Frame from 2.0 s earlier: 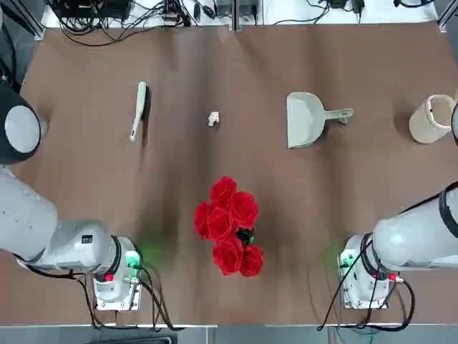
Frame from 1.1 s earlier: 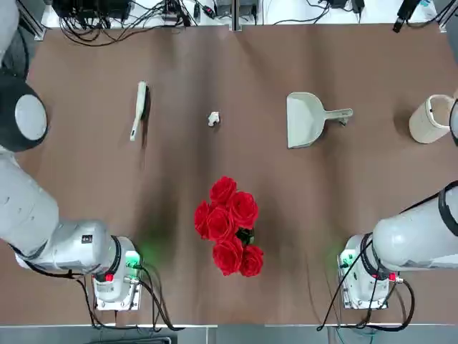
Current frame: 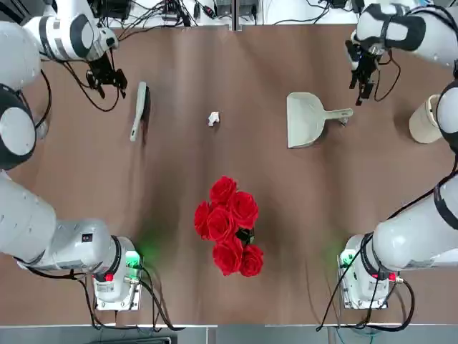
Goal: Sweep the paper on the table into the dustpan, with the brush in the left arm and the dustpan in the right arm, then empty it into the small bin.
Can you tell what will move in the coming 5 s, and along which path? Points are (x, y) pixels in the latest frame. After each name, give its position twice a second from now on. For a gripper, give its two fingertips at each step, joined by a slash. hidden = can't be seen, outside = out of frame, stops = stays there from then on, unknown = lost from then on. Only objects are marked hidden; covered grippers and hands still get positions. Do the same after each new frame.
pale green hand brush: (140, 109) (140, 109) (140, 109) (140, 109) (140, 109) (140, 109) (139, 109) (143, 103) (160, 99) (188, 108) (201, 110)
pale green dustpan: (310, 119) (310, 119) (310, 119) (310, 119) (309, 120) (305, 119) (294, 119) (281, 120) (272, 119) (263, 119) (255, 118)
left gripper: (103, 97)/(124, 97) (110, 115)/(130, 113) (116, 123)/(135, 122) (122, 126)/(140, 126) (128, 130)/(140, 129) (132, 132)/(139, 131) (132, 131)/(138, 131) (136, 126)/(142, 126) (152, 121)/(158, 122) (180, 132)/(186, 133) (195, 133)/(201, 133)
right gripper: (358, 105)/(351, 88) (347, 112)/(340, 94) (345, 118)/(340, 99) (343, 121)/(339, 105) (341, 119)/(340, 109) (337, 118)/(336, 110) (325, 119)/(325, 111) (311, 121)/(312, 112) (300, 122)/(302, 113) (291, 124)/(292, 115) (283, 125)/(284, 115)

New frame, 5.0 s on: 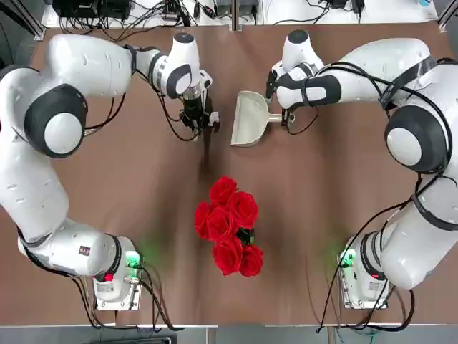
pale green hand brush: (201, 110) (209, 118) (225, 125) (238, 122) (237, 113) (205, 102) (166, 89) (135, 83) (134, 100) (135, 102) (137, 102)
pale green dustpan: (255, 118) (254, 118) (253, 118) (253, 118) (258, 116) (268, 104) (280, 88) (292, 74) (306, 61) (324, 49) (339, 44)
crumpled white paper: (213, 119) (217, 118) hidden hidden (245, 118) (255, 105) (266, 89) (278, 73) (293, 58) (310, 40) (327, 32)
left gripper: (195, 133)/(201, 133) (201, 139)/(208, 139) (217, 147)/(223, 147) (230, 145)/(236, 145) (227, 136)/(234, 136) (196, 123)/(203, 124) (158, 110)/(164, 111) (127, 104)/(133, 105) (126, 122)/(132, 123) (128, 125)/(134, 125) (129, 125)/(136, 125)
right gripper: (283, 125)/(284, 115) (282, 125)/(283, 115) (281, 125)/(283, 115) (281, 125)/(283, 115) (285, 124)/(287, 115) (295, 114)/(297, 105) (307, 103)/(309, 93) (317, 91)/(320, 83) (323, 82)/(328, 76) (332, 71)/(339, 69) (340, 64)/(347, 64)

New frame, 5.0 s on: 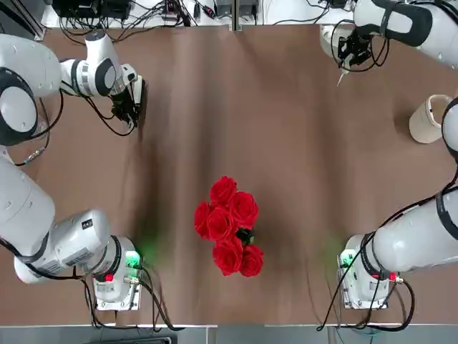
pale green dustpan: (339, 44) (351, 38) (362, 36) (371, 46) (381, 57) (396, 69) (407, 72) (411, 71) (419, 75) (428, 83) (435, 96)
crumpled white paper: (327, 32) hidden hidden hidden hidden hidden (411, 52) (414, 51) (421, 54) (433, 63) (441, 76)
left gripper: (129, 125)/(136, 125) (128, 124)/(137, 125) (125, 120)/(136, 120) (111, 97)/(127, 97) (97, 75)/(118, 73) (78, 45)/(103, 43) (68, 29)/(95, 28) (64, 26)/(91, 26) stops
right gripper: (340, 64)/(347, 64) (343, 57)/(350, 59) (347, 52)/(354, 56) (352, 54)/(357, 59) (357, 56)/(361, 63) (370, 58)/(372, 68) (378, 55)/(377, 67) (381, 52)/(380, 66) (389, 53)/(388, 67) (400, 57)/(398, 71) (409, 64)/(405, 79)

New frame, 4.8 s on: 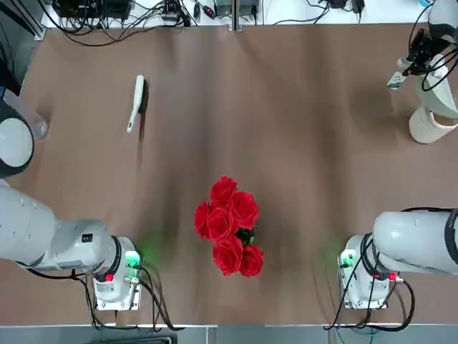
pale green dustpan: (434, 90) (435, 105) (436, 117) (429, 118) (434, 119) (439, 119) (444, 120) (444, 120) (442, 110) (430, 89) (397, 82)
crumpled white paper: (442, 70) (440, 85) (442, 97) (436, 102) hidden hidden hidden hidden hidden hidden hidden
right gripper: (407, 60)/(404, 75) (411, 71)/(406, 85) (415, 79)/(411, 94) (413, 78)/(408, 93) (421, 79)/(416, 94) (429, 80)/(423, 96) (437, 80)/(431, 97) (438, 79)/(432, 96) (433, 73)/(428, 90) (419, 61)/(416, 78) (404, 65)/(403, 72)

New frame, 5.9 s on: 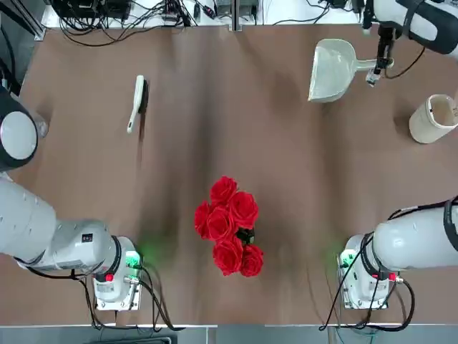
pale green dustpan: (337, 70) (338, 85) (339, 100) (337, 109) (336, 112) stops
right gripper: (376, 73)/(380, 62) (375, 82)/(376, 71) (374, 90)/(372, 80) (370, 100)/(369, 90) (371, 100)/(368, 87) (377, 90)/(370, 72) (385, 61)/(383, 44) (386, 34)/(387, 18) outside outside outside

